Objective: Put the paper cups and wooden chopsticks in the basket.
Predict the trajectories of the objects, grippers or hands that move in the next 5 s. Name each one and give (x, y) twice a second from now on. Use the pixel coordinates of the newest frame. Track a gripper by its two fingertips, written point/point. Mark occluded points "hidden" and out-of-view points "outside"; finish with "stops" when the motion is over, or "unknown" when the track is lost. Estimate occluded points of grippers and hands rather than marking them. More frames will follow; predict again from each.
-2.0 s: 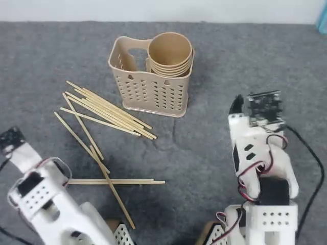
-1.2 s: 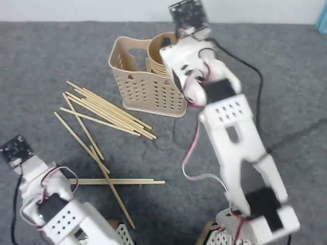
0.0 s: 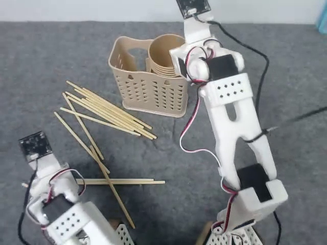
beige plastic basket: (152, 77) (152, 78) (176, 73) (193, 78) (210, 83) (213, 84) stops
stack of brown paper cups: (171, 56) (173, 58) (190, 55) (211, 60) (232, 65) (236, 66) stops
wooden chopstick: (65, 204) (65, 204) (65, 204) (65, 204) (65, 204) hidden hidden (63, 203) (61, 202) (54, 196) (35, 179)
left gripper: (44, 194)/(56, 187) (42, 189)/(54, 182) (42, 189)/(54, 182) (42, 189)/(54, 182) (42, 189)/(54, 182) (31, 196)/(41, 185) (24, 199)/(33, 187) (27, 191)/(35, 182) (26, 183)/(29, 180) (19, 171)/(22, 168) (10, 150)/(13, 148)
right gripper: (184, 59)/(193, 56) (187, 61)/(193, 59) (209, 58)/(216, 57) (229, 60)/(237, 60) (248, 62)/(257, 63) (216, 80)/(228, 75) (188, 105)/(200, 94) (192, 117)/(204, 107) (194, 127)/(206, 116) (198, 138)/(210, 128) (208, 157)/(220, 148)

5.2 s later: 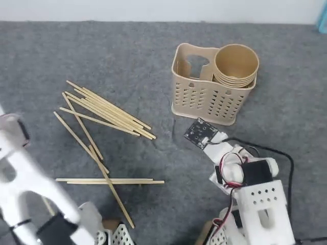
wooden chopstick: (28, 173) (32, 122) hidden hidden (185, 38) hidden hidden (209, 66) stops
wooden chopstick: (82, 142) (82, 142) (82, 142) (82, 142) (82, 142) (82, 142) (82, 142) (82, 142) (82, 142) (79, 147) (65, 138)
left gripper: (6, 142)/(9, 140) (9, 94)/(12, 92) (48, 0)/(53, 0) (139, 0)/(144, 0) (177, 5)/(185, 6) (165, 30)/(186, 34) (109, 67)/(127, 66) (52, 104)/(68, 98) (40, 120)/(54, 112) (50, 124)/(57, 119) (36, 110)/(39, 107)

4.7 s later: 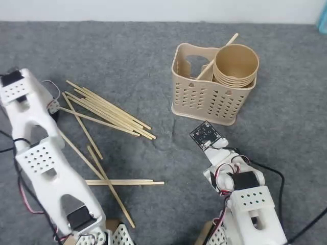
wooden chopstick: (77, 150) (57, 130) (38, 133) (33, 141) (30, 51) hidden hidden (181, 36) hidden (189, 81) (189, 81)
left gripper: (52, 126)/(55, 123) (25, 99)/(28, 96) (7, 100)/(8, 98) (0, 102)/(1, 100) (0, 16)/(2, 15) outside outside (167, 3)/(176, 4) (146, 23)/(170, 23) (53, 54)/(74, 46) (45, 148)/(59, 139)

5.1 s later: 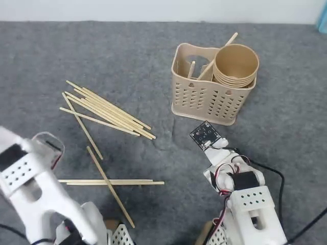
wooden chopstick: (189, 81) (189, 81) (189, 81) (189, 81) (189, 81) (189, 81) (189, 81) (189, 81) (189, 81) (196, 81) (205, 82)
wooden chopstick: (105, 180) (105, 180) (105, 180) (105, 180) (105, 180) (92, 201) (62, 140) (70, 79) (103, 19) (132, 23) (159, 44)
wooden chopstick: (116, 183) (116, 183) (116, 183) (116, 183) (116, 183) (101, 218) (104, 220) (106, 220) (107, 221) stops
wooden chopstick: (111, 187) (111, 187) (111, 187) (111, 187) (111, 187) (129, 187) stops
left gripper: (43, 166)/(56, 157) (53, 183)/(62, 173) (55, 185)/(64, 175) (56, 185)/(65, 175) (58, 182)/(61, 178) (54, 173)/(57, 169) (26, 116)/(29, 114) (28, 63)/(33, 61) (51, 10)/(57, 10) (90, 4)/(95, 3) (133, 9)/(138, 7)

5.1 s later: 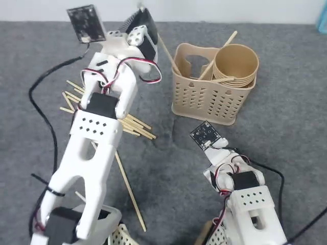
wooden chopstick: (165, 48) (171, 56) (178, 64) (181, 67) stops
wooden chopstick: (129, 187) (129, 187) (129, 187) (129, 187) (129, 187) (129, 187) (129, 187) (129, 187) (129, 187) (129, 187) (140, 183)
left gripper: (142, 10)/(146, 8) (87, 66)/(95, 62) (33, 123)/(45, 115) (24, 174)/(36, 164) (32, 193)/(43, 182) (32, 192)/(43, 181) (34, 190)/(45, 178) (34, 190)/(45, 178) (35, 188)/(48, 176) stops
right gripper: (209, 166)/(221, 157) (209, 167)/(220, 157) (209, 167)/(220, 157) (191, 161)/(206, 144) (155, 155)/(172, 136) (115, 151)/(130, 137) (112, 154)/(126, 142) (112, 157)/(125, 146) (112, 159)/(124, 149) (115, 158)/(120, 154) (113, 157)/(117, 154)

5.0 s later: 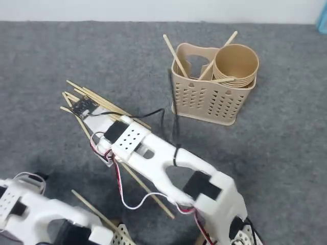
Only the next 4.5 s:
wooden chopstick: (181, 67) (181, 67) (181, 67) (181, 67) (181, 67) (182, 66) (184, 64) (186, 62) stops
wooden chopstick: (140, 183) (158, 148) (194, 91) (202, 45) (204, 33) (202, 46) (205, 48) (207, 51) stops
right gripper: (113, 157)/(117, 154) (127, 121)/(131, 119) (173, 64)/(178, 62) (197, 15)/(203, 13) (206, 3)/(212, 3) (204, 11)/(210, 11) (202, 18)/(210, 17) (200, 25)/(209, 23) (215, 19)/(231, 21) (213, 29)/(233, 30)

